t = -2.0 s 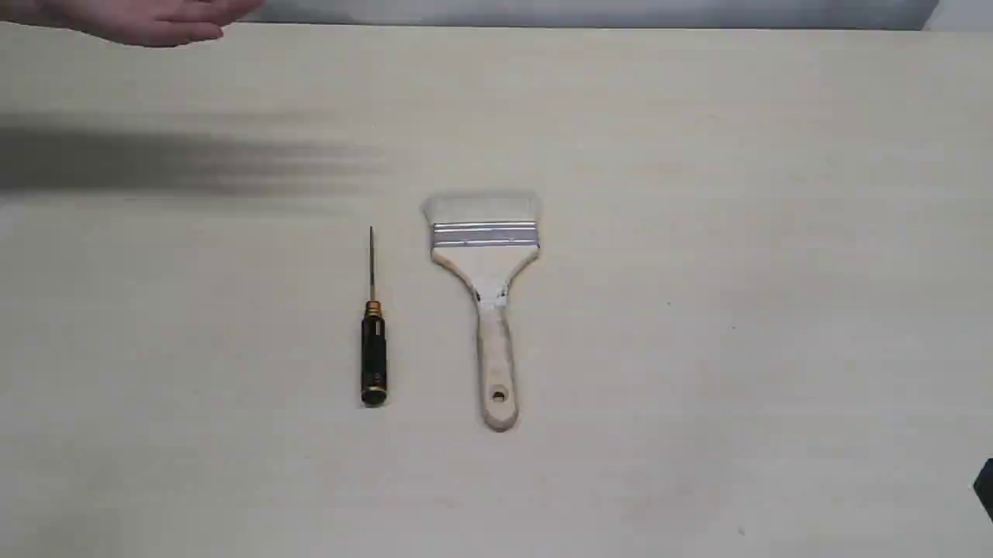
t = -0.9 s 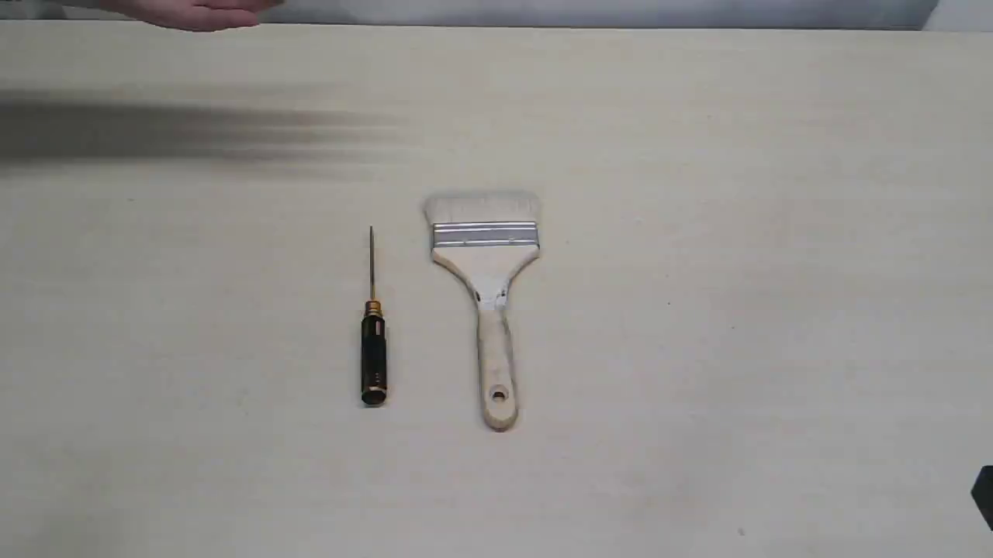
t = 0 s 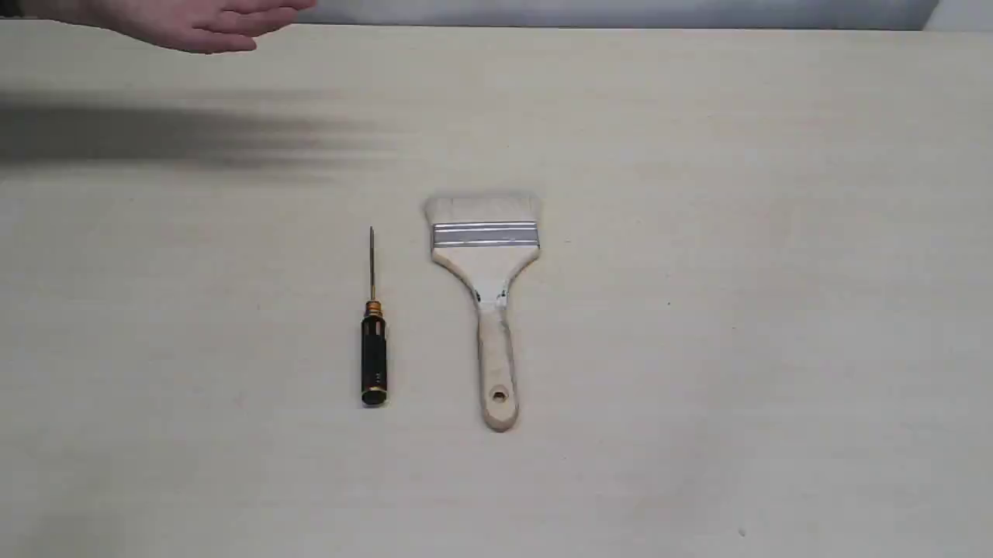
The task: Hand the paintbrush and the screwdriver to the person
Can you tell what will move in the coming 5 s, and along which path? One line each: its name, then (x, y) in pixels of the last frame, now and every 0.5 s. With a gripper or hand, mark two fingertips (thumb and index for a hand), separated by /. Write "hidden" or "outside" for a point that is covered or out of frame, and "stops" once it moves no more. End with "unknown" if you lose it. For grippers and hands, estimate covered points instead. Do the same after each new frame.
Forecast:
wooden-handled paintbrush: (487, 302) (487, 302) (487, 302) (487, 302) (487, 302) (487, 302) (487, 302) (484, 301) (473, 300) (460, 301) (447, 256)
person's hand: (236, 0)/(312, 0) (233, 0)/(309, 0) (233, 0)/(307, 0) (233, 0)/(307, 0) (220, 0)/(292, 0) (221, 0)/(292, 0) (222, 0)/(293, 0) (225, 0)/(298, 1) (230, 0)/(303, 3) (230, 0)/(304, 11) (228, 0)/(304, 29)
robot's right gripper: outside outside (809, 27)/(833, 22) (640, 57)/(673, 36) (418, 69)/(515, 34) (417, 196)/(489, 176) (443, 278)/(515, 254) (448, 316)/(514, 294) (442, 323)/(506, 308) (446, 321)/(485, 313) (450, 304)/(489, 292)

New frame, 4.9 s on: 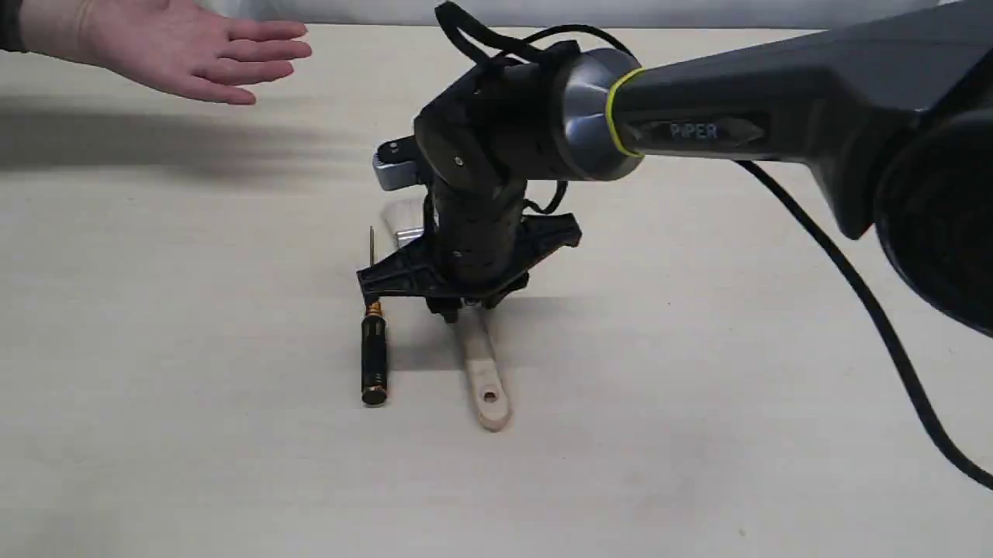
wooden-handled paintbrush: (456, 302) (413, 70) (227, 3) hidden hidden hidden hidden hidden hidden hidden hidden
black and gold screwdriver: (374, 322) (374, 322) (374, 322) (374, 322) (374, 322) (374, 322) (374, 322) (374, 321) (370, 329) (322, 271) (246, 165)
person's hand: (230, 0)/(306, 29) (222, 0)/(296, 26) (225, 0)/(309, 36) outside outside outside (12, 65)/(56, 144) (126, 26)/(210, 91) (225, 5)/(302, 73) (230, 8)/(291, 89) (212, 8)/(283, 97)
robot's right gripper: (446, 313)/(484, 301) (394, 122)/(444, 116) outside (135, 70)/(181, 56) (101, 63)/(207, 38) (243, 41)/(339, 24) (311, 227)/(383, 201) (344, 355)/(403, 329) (376, 359)/(400, 347) (226, 234)/(258, 217) (163, 92)/(194, 80)

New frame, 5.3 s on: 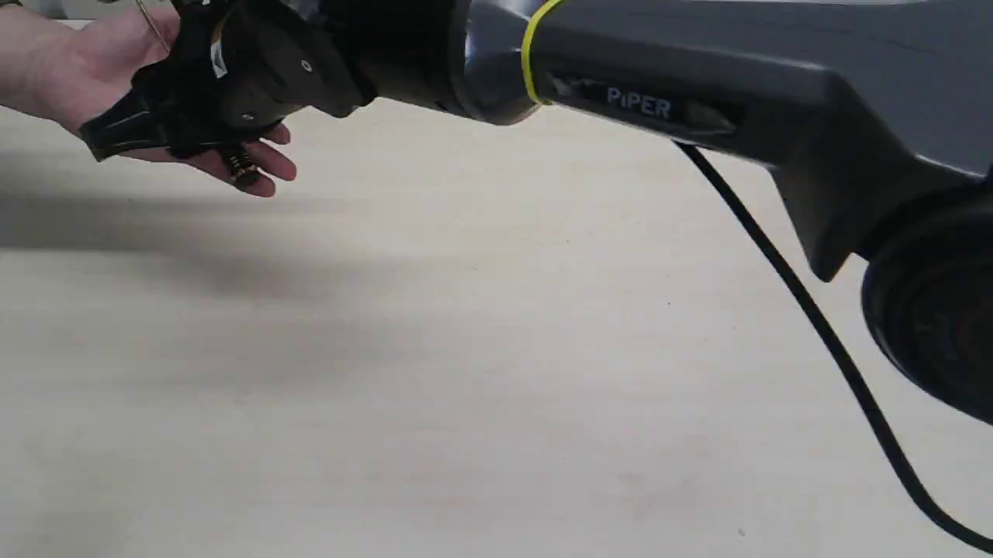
robot's right gripper: (154, 131)/(219, 104) outside (233, 105)/(245, 95) (579, 473)/(585, 462) (858, 184)/(864, 177) outside outside outside outside stops

